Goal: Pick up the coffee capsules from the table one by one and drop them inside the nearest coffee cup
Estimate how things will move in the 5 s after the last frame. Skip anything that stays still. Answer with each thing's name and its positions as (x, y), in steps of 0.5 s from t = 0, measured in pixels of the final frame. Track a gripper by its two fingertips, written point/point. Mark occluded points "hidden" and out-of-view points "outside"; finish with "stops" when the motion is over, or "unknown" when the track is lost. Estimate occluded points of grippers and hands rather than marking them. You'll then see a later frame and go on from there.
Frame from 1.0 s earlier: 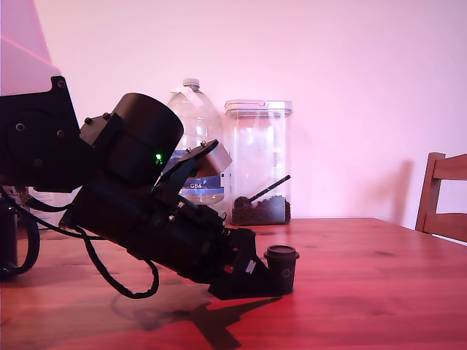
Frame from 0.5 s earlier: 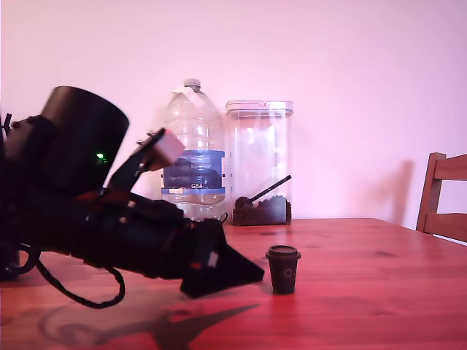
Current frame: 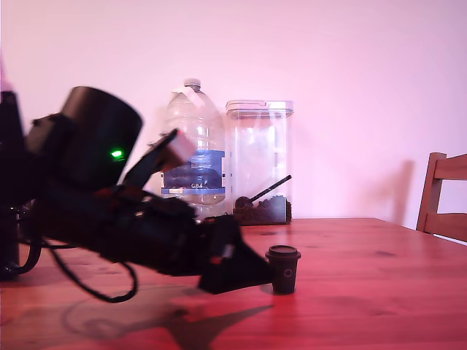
small black cup-shaped coffee capsule: (283, 270) (283, 270) (283, 270) (282, 261) (236, 228) (160, 178) (84, 128) hidden hidden hidden hidden
black robot gripper: (274, 278)/(269, 273) (306, 272)/(279, 262) (304, 283)/(277, 270) (299, 275)/(281, 267) (251, 242)/(238, 237) (174, 193)/(164, 189) (97, 144)/(89, 141) outside outside outside outside

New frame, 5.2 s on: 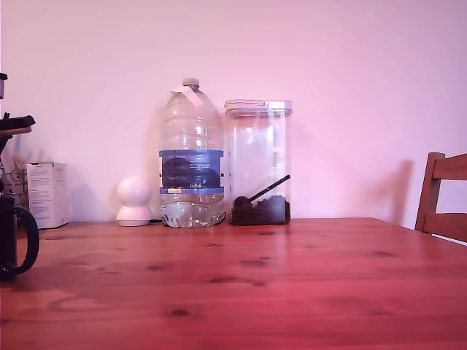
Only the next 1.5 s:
black robot gripper: outside (3, 200)/(1, 197) (18, 156)/(16, 154) (34, 113)/(31, 111)

